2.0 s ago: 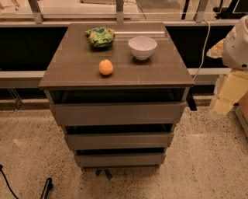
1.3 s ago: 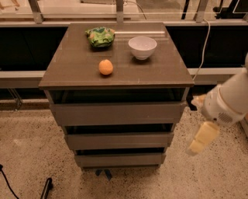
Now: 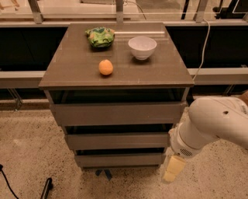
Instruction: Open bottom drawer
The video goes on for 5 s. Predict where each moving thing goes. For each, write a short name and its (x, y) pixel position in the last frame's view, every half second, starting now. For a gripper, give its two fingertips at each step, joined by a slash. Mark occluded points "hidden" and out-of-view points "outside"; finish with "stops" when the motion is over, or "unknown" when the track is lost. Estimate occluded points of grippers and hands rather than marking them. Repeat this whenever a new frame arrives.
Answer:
robot gripper with yellow fingers: (169, 132)/(164, 182) (162, 134)/(158, 182) (155, 140)/(151, 186) (147, 147)/(144, 191) (144, 148)/(141, 190) (142, 146)/(140, 187) (140, 144)/(139, 184) (139, 150)/(138, 189) (137, 156)/(136, 193) (137, 159)/(136, 195) (139, 158)/(136, 191)

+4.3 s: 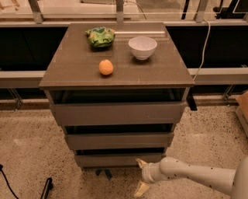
robot gripper with yellow fingers: (136, 159)/(136, 196) (138, 158)/(136, 193) (140, 157)/(136, 189) (141, 154)/(137, 187) (142, 152)/(138, 185) (145, 150)/(140, 182) (147, 148)/(142, 178) (146, 149)/(141, 175) (142, 151)/(139, 168) (142, 151)/(139, 169) (142, 154)/(139, 174)

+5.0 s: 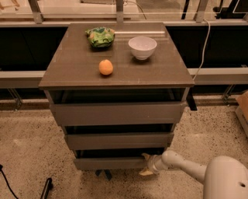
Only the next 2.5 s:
grey bottom drawer: (120, 161) (120, 164) (119, 168) stops
robot gripper with yellow fingers: (142, 154)/(139, 174) (141, 163)/(140, 182) (140, 172)/(140, 190) (141, 176)/(141, 197) (144, 173)/(144, 197) (146, 169)/(146, 197)

